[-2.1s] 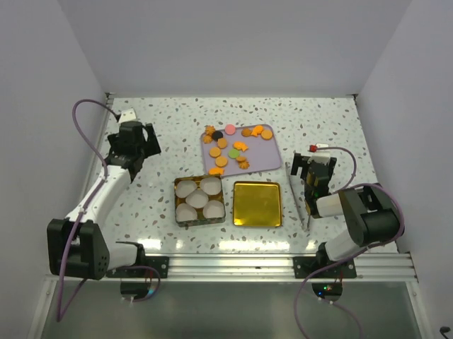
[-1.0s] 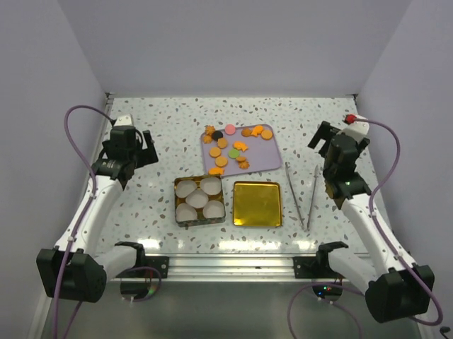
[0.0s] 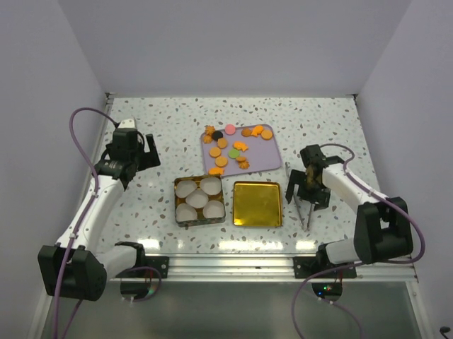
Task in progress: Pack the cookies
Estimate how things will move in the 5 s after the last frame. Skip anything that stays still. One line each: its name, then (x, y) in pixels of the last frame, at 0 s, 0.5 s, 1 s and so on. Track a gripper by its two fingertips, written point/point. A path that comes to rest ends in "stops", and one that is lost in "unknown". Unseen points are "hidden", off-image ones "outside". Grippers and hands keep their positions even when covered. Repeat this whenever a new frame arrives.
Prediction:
metal tongs: (303, 196) (303, 196) (303, 189) (305, 175) (296, 159) (256, 154) (233, 144) (230, 142) (227, 142) (223, 141) (219, 141)
robot's left gripper: (129, 164)/(154, 158) (130, 163)/(155, 157) (132, 164)/(157, 158) (135, 163)/(160, 157) (139, 158)/(163, 152) (159, 153)/(181, 150) (200, 142)/(217, 135) (204, 146)/(221, 134) (209, 138)/(224, 123) (221, 135)/(225, 131) (222, 133)/(225, 130)
robot's right gripper: (290, 203)/(314, 209) (289, 204)/(313, 209) (294, 200)/(310, 203) (302, 186)/(316, 189) (296, 162)/(309, 165) (256, 160)/(269, 161) (231, 153)/(243, 153) (229, 148)/(241, 147) (225, 147)/(237, 146) (221, 147)/(233, 145) (212, 144)/(238, 141)

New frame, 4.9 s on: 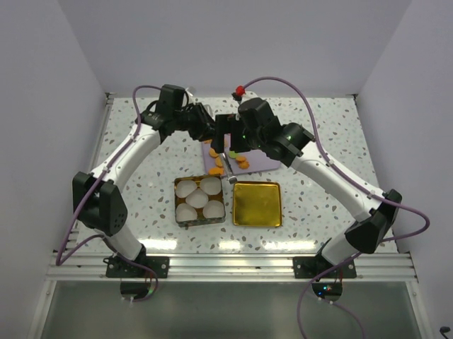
metal tongs: (219, 145) (219, 127) (216, 119) (211, 118) (211, 117) (209, 117) (206, 125) (212, 126) (219, 131) (233, 151) (244, 168)
robot's left gripper: (222, 135)/(225, 132) (221, 117)/(223, 114) (224, 103)/(224, 102) (222, 100)/(222, 100) (222, 99)/(222, 99) (219, 99)/(219, 99) (213, 105)/(219, 97) (201, 103)/(211, 93) (175, 97)/(188, 86) (169, 125)/(184, 115) (168, 140)/(183, 131)
robot's right gripper: (213, 144)/(237, 141) (221, 142)/(243, 147) (205, 137)/(220, 147) (200, 124)/(201, 140) (203, 118)/(196, 133) (203, 120)/(197, 129) (195, 129)/(193, 136) (199, 126)/(197, 133) (211, 124)/(209, 132) (221, 151)/(228, 156) (238, 178)/(247, 180)

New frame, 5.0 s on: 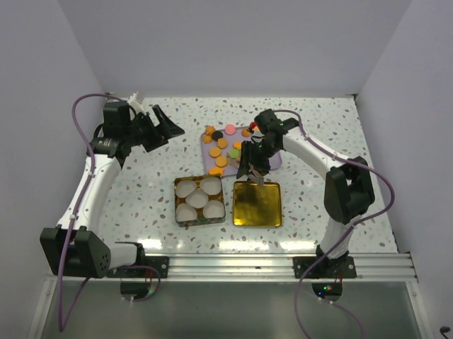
metal tongs: (245, 169) (249, 167) (251, 169) (253, 172) (253, 171) (250, 172) (232, 181) (231, 188) (231, 192) (230, 191) (244, 166)
small orange cookie: (241, 159) (241, 159) (241, 159) (242, 158) (244, 155) (239, 154) (209, 160) (208, 169) (209, 176) (213, 188) (213, 189)
robot's left gripper: (168, 140)/(183, 131) (168, 142)/(183, 132) (168, 142)/(183, 132) (168, 142)/(183, 132) (168, 142)/(183, 132) (168, 141)/(183, 132) (166, 141)/(181, 132) (164, 145)/(180, 136) (162, 147)/(178, 138) stops
robot's right gripper: (238, 178)/(247, 180) (242, 177)/(252, 179) (243, 177)/(253, 180) (244, 180)/(253, 183) (246, 182)/(251, 183) (247, 179)/(250, 180) (227, 195)/(230, 195) (227, 203)/(230, 204) (226, 204)/(233, 205) (226, 204)/(234, 204) (234, 177)/(241, 179)

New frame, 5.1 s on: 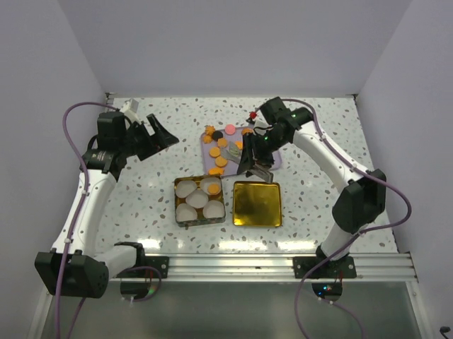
metal tongs: (246, 162) (255, 167) (259, 169) (260, 171) (260, 174) (262, 174) (260, 171) (255, 170) (247, 160) (224, 112) (213, 101)
orange flower cookie: hidden (251, 164) (251, 164) (251, 164) (252, 164) (251, 161) (249, 158) (250, 156) hidden (255, 155) (255, 155)
robot's left gripper: (161, 148)/(177, 139) (162, 149)/(178, 140) (163, 148)/(179, 139) (163, 149)/(179, 140) (164, 149)/(180, 140) (164, 150)/(180, 141) (164, 150)/(180, 141) (164, 151)/(180, 142) (182, 146)/(197, 139) (201, 129)/(209, 124) (203, 109)/(203, 110)
robot's right gripper: (238, 174)/(246, 176) (249, 177)/(259, 179) (253, 178)/(264, 180) (255, 182)/(266, 183) (255, 185)/(265, 186) (256, 186)/(262, 187) (254, 179)/(260, 180) (249, 184)/(258, 187) (237, 169)/(244, 172) (213, 115)/(214, 122) (205, 107)/(203, 114)

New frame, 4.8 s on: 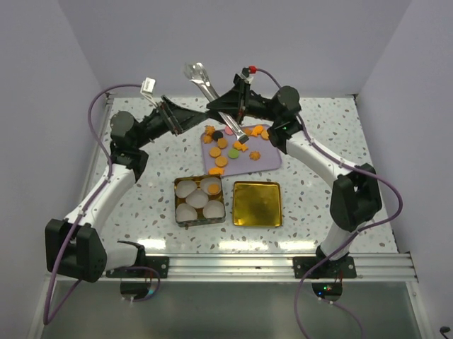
metal tongs: (214, 102) (211, 101) (207, 103) (202, 109) (199, 113) (195, 114) (193, 117) (193, 121) (193, 124) (195, 125) (218, 113)
robot's left gripper: (204, 116)/(207, 114) (201, 106)/(199, 109) (201, 100)/(200, 100) (202, 94)/(199, 95) (203, 89)/(199, 89) (199, 90)/(198, 90) (195, 94)/(194, 94) (197, 100)/(197, 99) (197, 106)/(197, 100) (197, 109)/(197, 98) (195, 116)/(197, 103)
robot's right gripper: (206, 107)/(205, 114) (205, 107)/(203, 113) (202, 111)/(199, 117) (198, 116)/(195, 122) (192, 122)/(189, 127) (189, 121)/(186, 131) (182, 125)/(193, 135) (179, 152)/(188, 155) (182, 155)/(186, 156) (184, 154)/(187, 155) (206, 140)/(209, 141)

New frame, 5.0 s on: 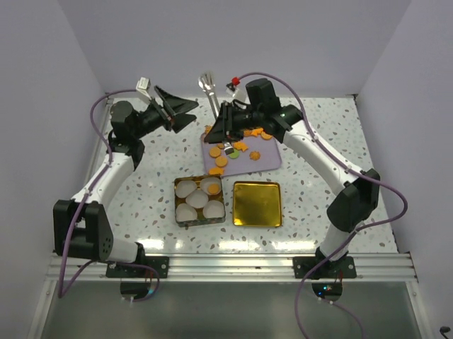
metal tongs: (217, 112) (242, 135) (248, 153) (248, 156) (249, 153) (245, 157) (244, 160) (242, 155) (230, 151) (208, 175) (198, 191)
orange fish cookie: (240, 146) (240, 146) (240, 146) (240, 146) (241, 145) (237, 145) (235, 146) (233, 140) (219, 136) (196, 162) (187, 179)
robot's left gripper: (195, 116)/(197, 103) (179, 126)/(186, 113) (179, 137)/(187, 125) (179, 139)/(186, 127) (178, 140)/(185, 128) (179, 144)/(185, 132) (176, 144)/(181, 131) (175, 145)/(181, 132) (173, 146)/(180, 133) (166, 143)/(176, 129) (163, 145)/(174, 131)
robot's right gripper: (206, 140)/(209, 141) (241, 164)/(251, 163) (247, 179)/(260, 177) (249, 181)/(261, 179) (251, 179)/(261, 176) (249, 183)/(260, 179) (250, 185)/(257, 182) (249, 179)/(256, 176) (237, 174)/(244, 172) (207, 211)/(214, 207) (212, 218)/(218, 214)

